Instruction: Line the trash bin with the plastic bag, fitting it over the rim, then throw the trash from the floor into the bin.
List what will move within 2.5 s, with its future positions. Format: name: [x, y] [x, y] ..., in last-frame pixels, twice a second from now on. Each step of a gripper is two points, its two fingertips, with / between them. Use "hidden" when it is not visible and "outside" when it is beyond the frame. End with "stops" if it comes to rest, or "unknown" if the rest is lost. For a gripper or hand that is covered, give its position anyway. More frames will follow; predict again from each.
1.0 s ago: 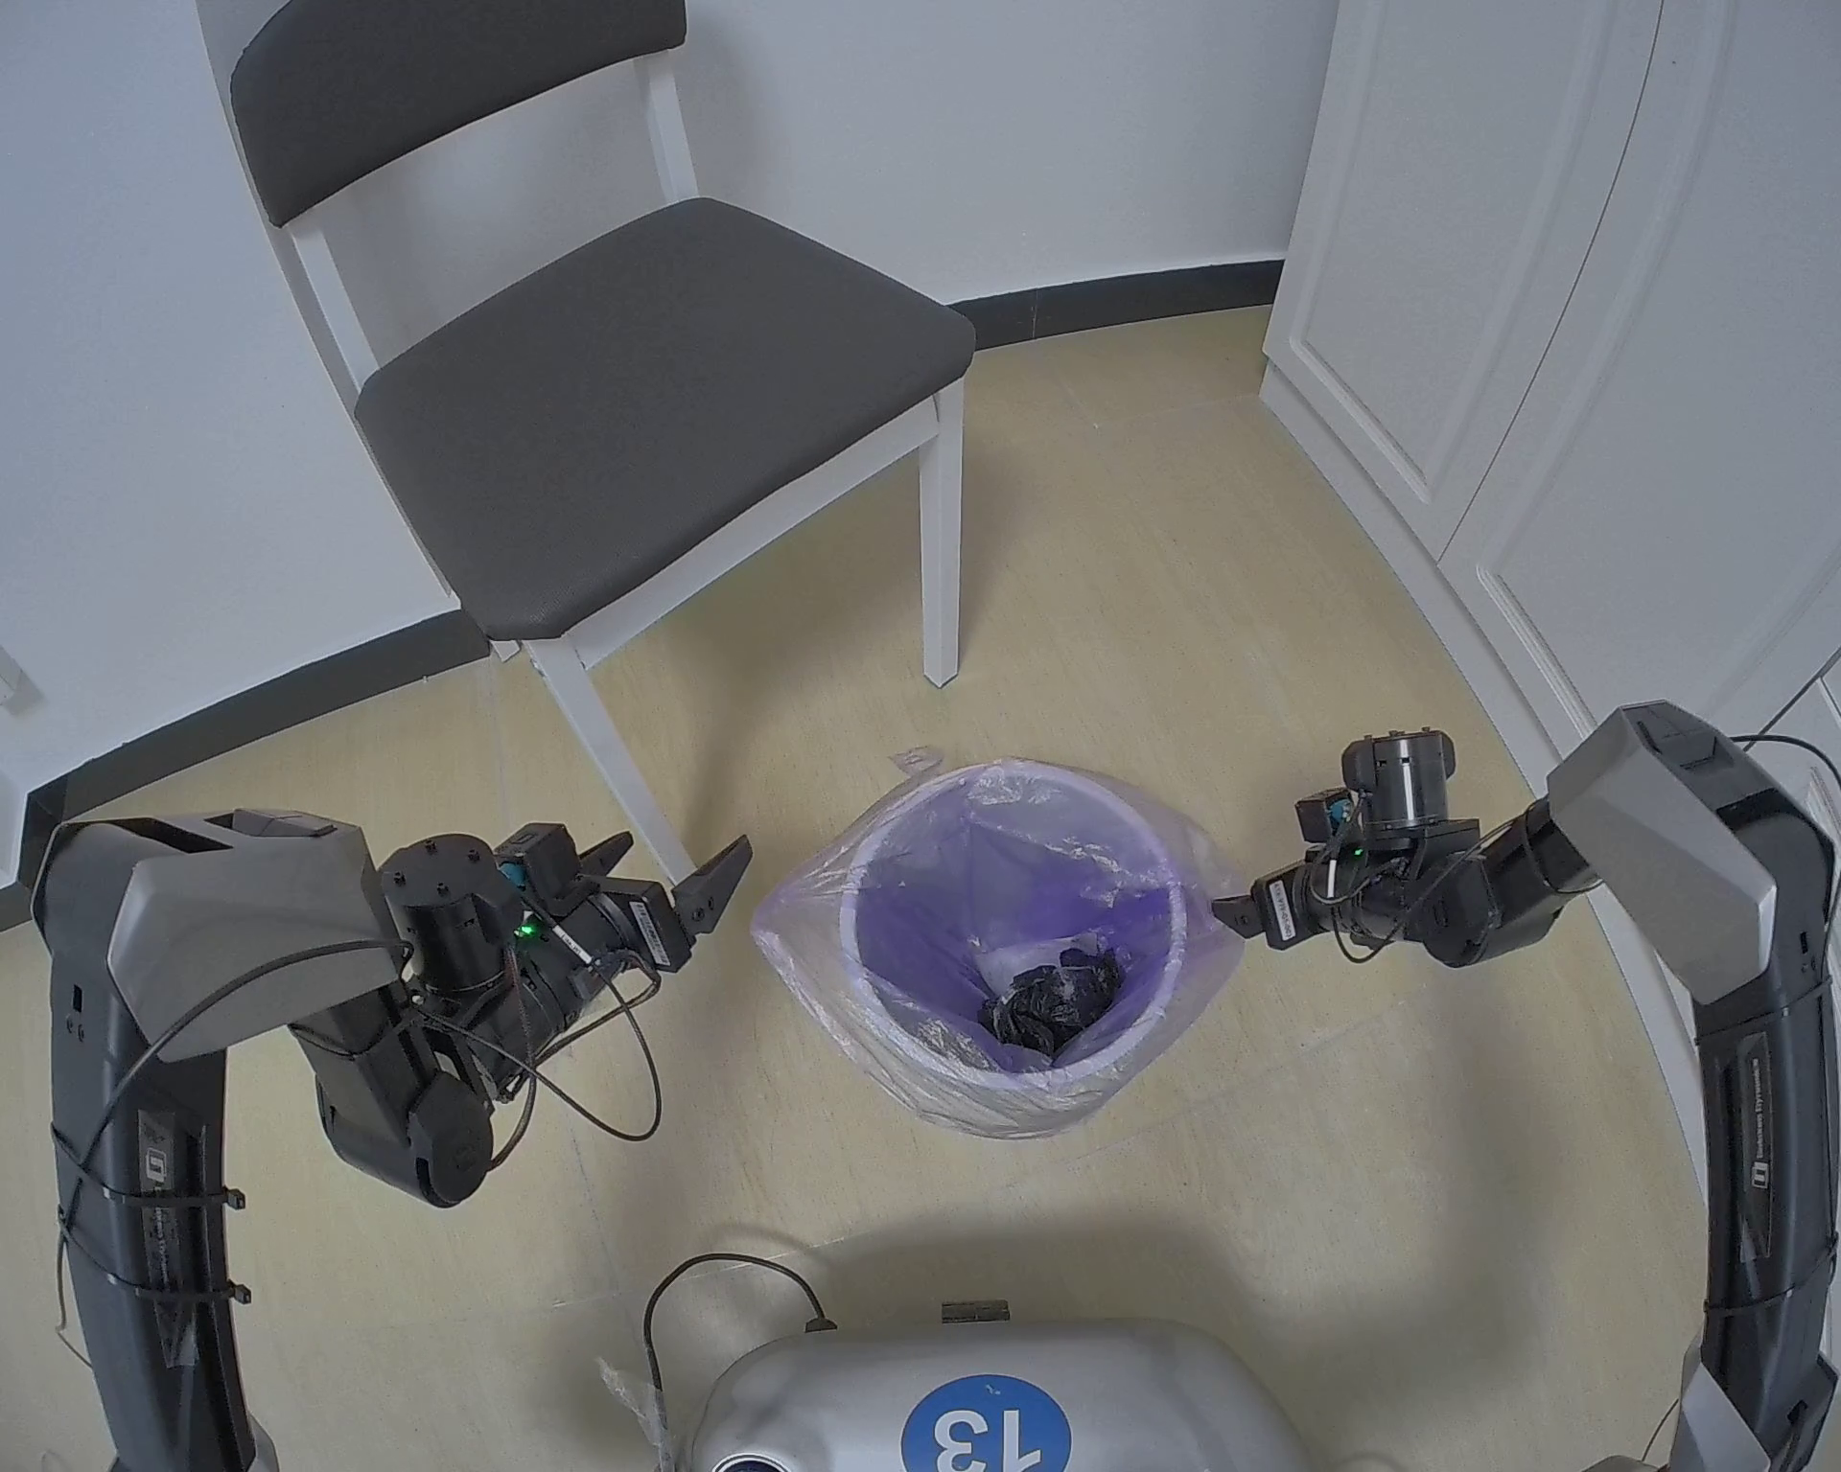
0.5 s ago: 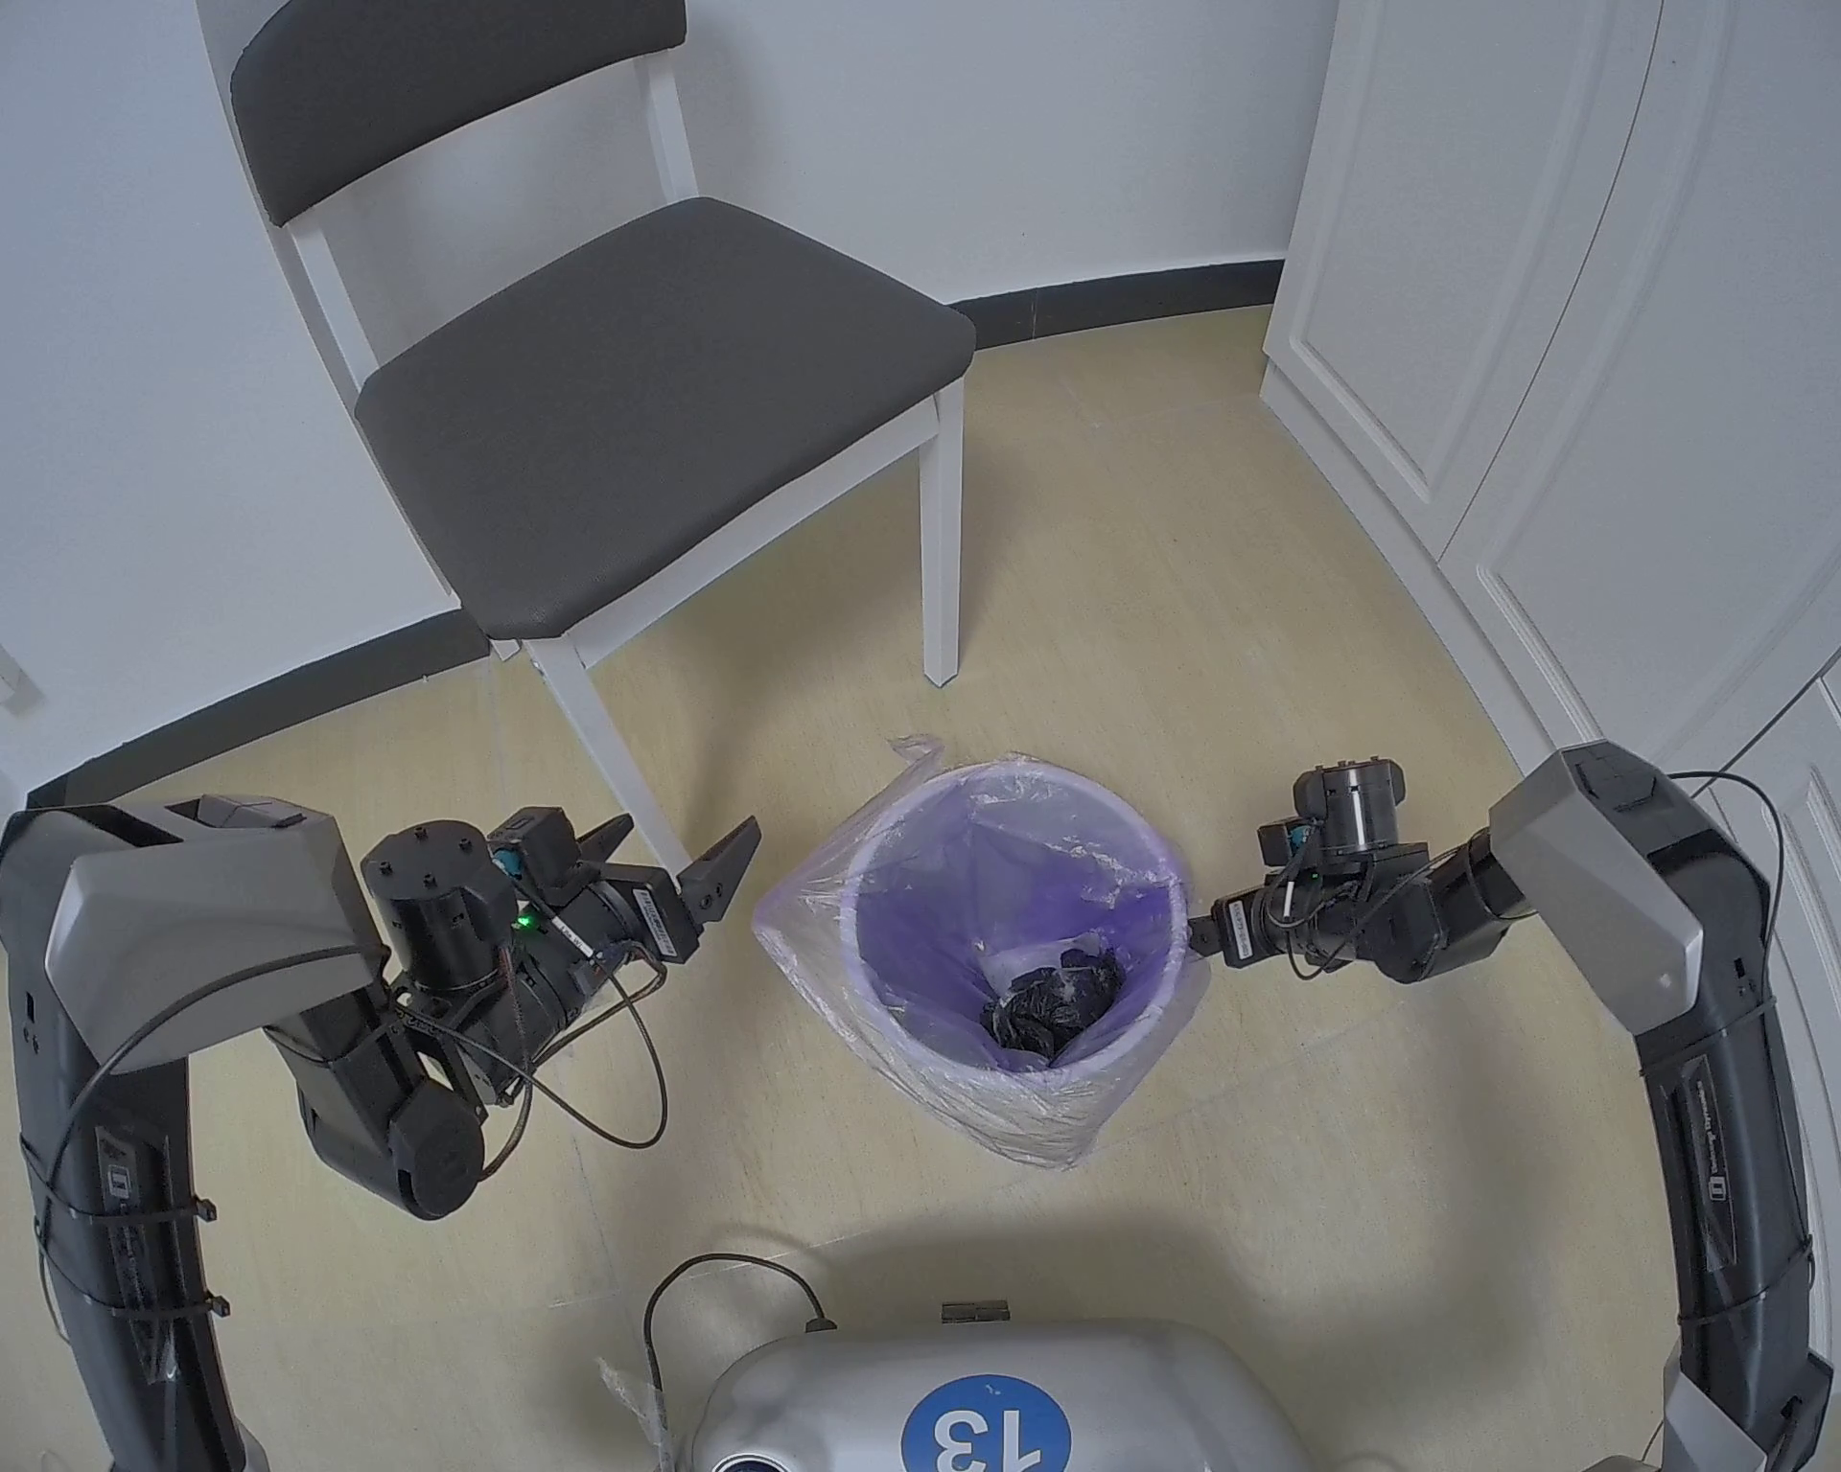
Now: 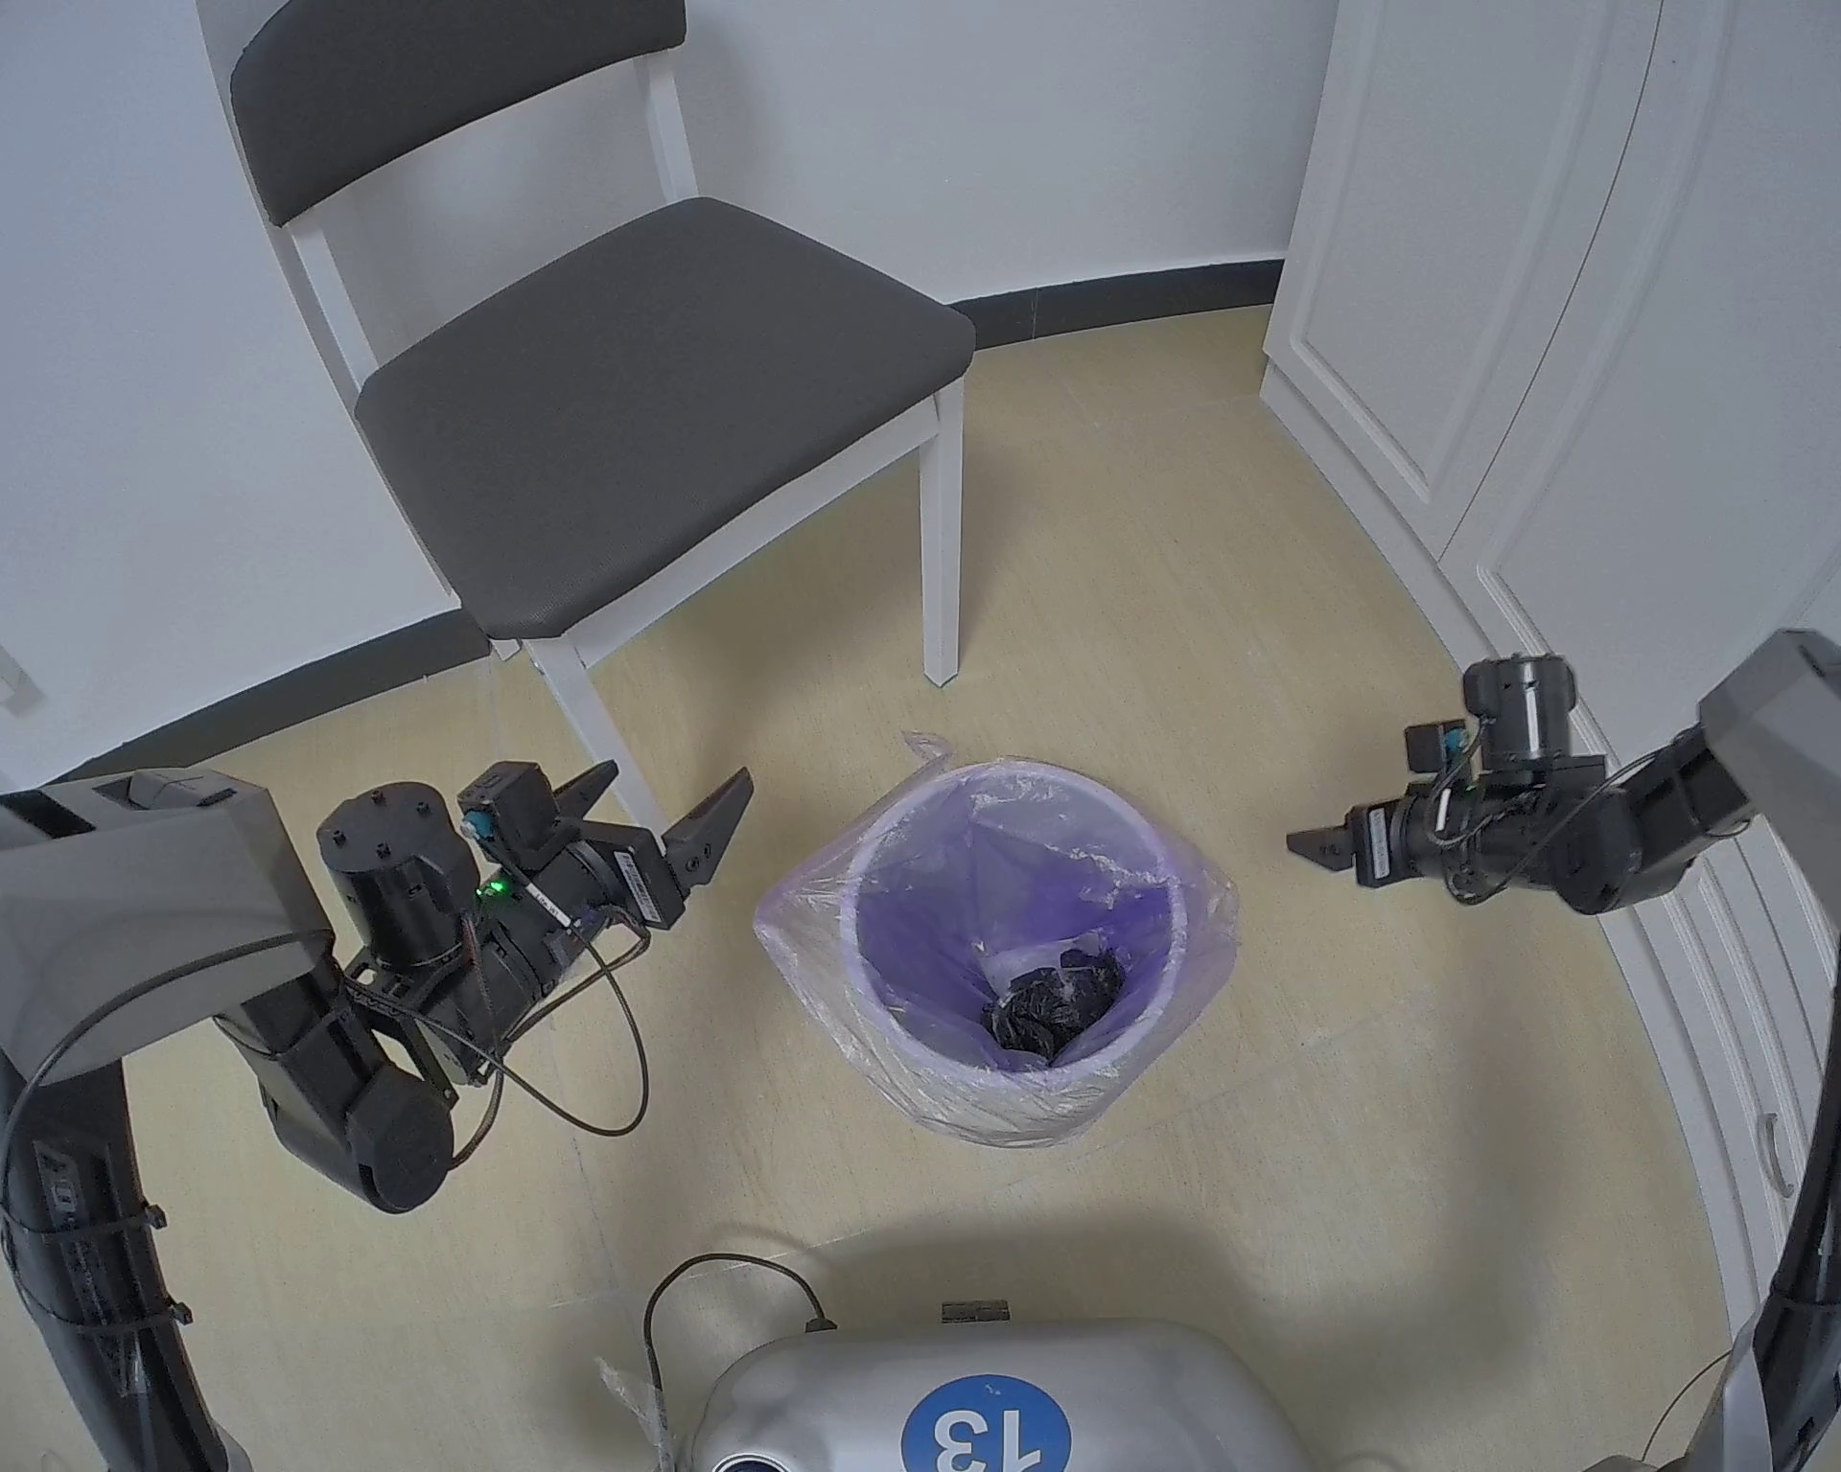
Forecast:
robot's left gripper: [615, 762]/[745, 776] [435, 593]/[579, 597] [124, 646]/[237, 645] outside/[91, 1119] [68, 1223]/[194, 1273] [94, 1235]/[224, 1299]
robot's right gripper: [1307, 816]/[1408, 797] [1522, 615]/[1627, 615] [1826, 745]/outside [1778, 1180]/outside [1754, 1215]/outside [1731, 1241]/[1829, 1171]

